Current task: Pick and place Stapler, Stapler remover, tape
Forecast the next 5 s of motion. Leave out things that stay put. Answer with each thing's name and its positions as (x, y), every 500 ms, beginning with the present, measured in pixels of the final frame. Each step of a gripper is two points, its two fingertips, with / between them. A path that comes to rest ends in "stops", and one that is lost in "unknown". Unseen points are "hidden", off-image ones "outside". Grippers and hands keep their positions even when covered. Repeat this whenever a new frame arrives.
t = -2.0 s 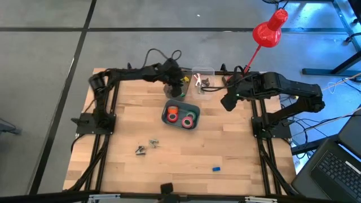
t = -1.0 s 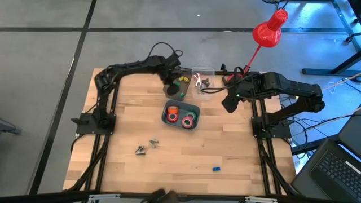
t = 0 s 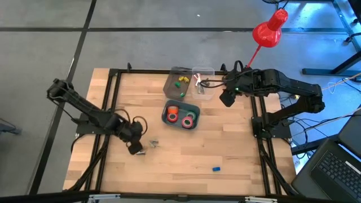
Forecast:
robot's left gripper: (134, 138)/(139, 146) (134, 150)/(137, 159) (137, 149)/(139, 159) (142, 144)/(145, 154) (147, 145)/(149, 149) (149, 145)/(150, 147) (154, 141)/(154, 150) (147, 139)/(154, 141) (143, 145)/(149, 147) (139, 148)/(145, 150) (141, 146)/(146, 149)

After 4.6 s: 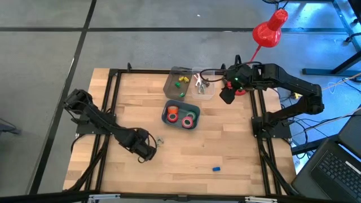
black staple remover: hidden hidden hidden hidden (170, 96) (175, 90) (185, 88) (190, 89) (190, 88) (189, 87) (189, 85)
robot's left gripper: (139, 147)/(144, 150) (141, 146)/(146, 149) (143, 148)/(144, 149) (159, 114)/(159, 115) (169, 92)/(169, 94) (174, 89)/(173, 90) (185, 85)/(184, 86) (190, 88)/(189, 89) (190, 88)/(189, 89) (189, 85)/(189, 86) (188, 89)/(187, 90)
robot's right gripper: (222, 89)/(229, 81) (222, 89)/(229, 81) (222, 89)/(229, 81) (220, 91)/(226, 82) (209, 93)/(214, 84) (200, 86)/(204, 77) (195, 82)/(198, 73) (195, 82)/(198, 73) (194, 82)/(198, 72) stops

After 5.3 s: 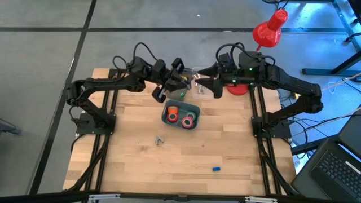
black staple remover: (189, 83) (191, 82) (191, 82) (192, 81) (192, 81) (193, 81) hidden hidden (204, 82) stops
robot's left gripper: (188, 84)/(187, 86) (191, 83)/(190, 85) (191, 83)/(190, 85) (191, 83)/(191, 85) (192, 82)/(191, 84) (195, 75)/(191, 86) (185, 63)/(183, 76) (183, 61)/(182, 74) (183, 63)/(182, 76) (185, 78)/(184, 89) (179, 91)/(178, 101)
robot's right gripper: (195, 80)/(198, 72) (194, 80)/(197, 72) (193, 78)/(195, 73) (193, 76)/(194, 74) (193, 75)/(193, 75) (197, 75)/(197, 75) (204, 76)/(204, 76) (202, 85)/(202, 85) (202, 86)/(204, 85) (211, 79)/(215, 75) (228, 107)/(230, 103)

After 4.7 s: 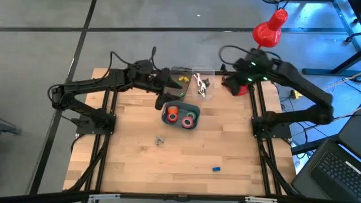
blue mini stapler: (216, 169) (216, 169) (216, 169) hidden hidden hidden hidden hidden hidden (202, 139) (202, 121)
robot's left gripper: (182, 88)/(181, 97) (179, 89)/(179, 98) (179, 86)/(179, 96) (178, 84)/(179, 94) (179, 85)/(179, 95) (179, 85)/(179, 95) (179, 85)/(179, 95) (178, 85)/(179, 95) (178, 85)/(179, 95) (184, 89)/(183, 98) (194, 85)/(190, 94)
robot's right gripper: (221, 83)/(224, 79) (226, 132)/(228, 129) (226, 170)/(227, 164) (222, 177)/(221, 170) (220, 175)/(220, 168) (215, 172)/(214, 165) (213, 173)/(213, 166) (212, 172)/(213, 166) (209, 172)/(209, 169) (201, 128)/(202, 125) (200, 100)/(201, 97)

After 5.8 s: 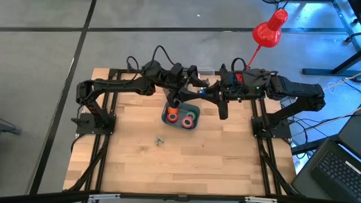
blue mini stapler: (203, 92) (203, 91) (204, 89) (204, 89) (204, 90) (204, 90) (200, 85) hidden hidden hidden hidden
robot's left gripper: (207, 86)/(201, 95) (208, 83)/(203, 94) (206, 84)/(204, 90) (206, 85)/(204, 89) (206, 87)/(205, 89) (205, 90)/(204, 92) (205, 87)/(204, 89) (184, 74)/(184, 75) (179, 86)/(179, 87) (176, 87)/(178, 90) (176, 78)/(180, 84)
robot's right gripper: (199, 95)/(199, 92) (199, 95)/(199, 91) (199, 92)/(200, 89) (199, 91)/(200, 88) (198, 92)/(200, 83) (202, 91)/(204, 86) (214, 89)/(218, 80) (229, 89)/(236, 81) stops

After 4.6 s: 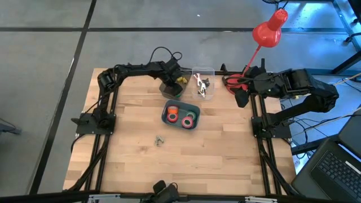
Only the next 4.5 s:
robot's left gripper: (176, 86)/(179, 91) (175, 77)/(179, 84) (152, 119)/(145, 127) (153, 129)/(145, 133) (159, 140)/(151, 143) (160, 139)/(153, 142) (159, 144)/(152, 146) (159, 144)/(153, 147) (160, 141)/(153, 144) (158, 142)/(157, 142)

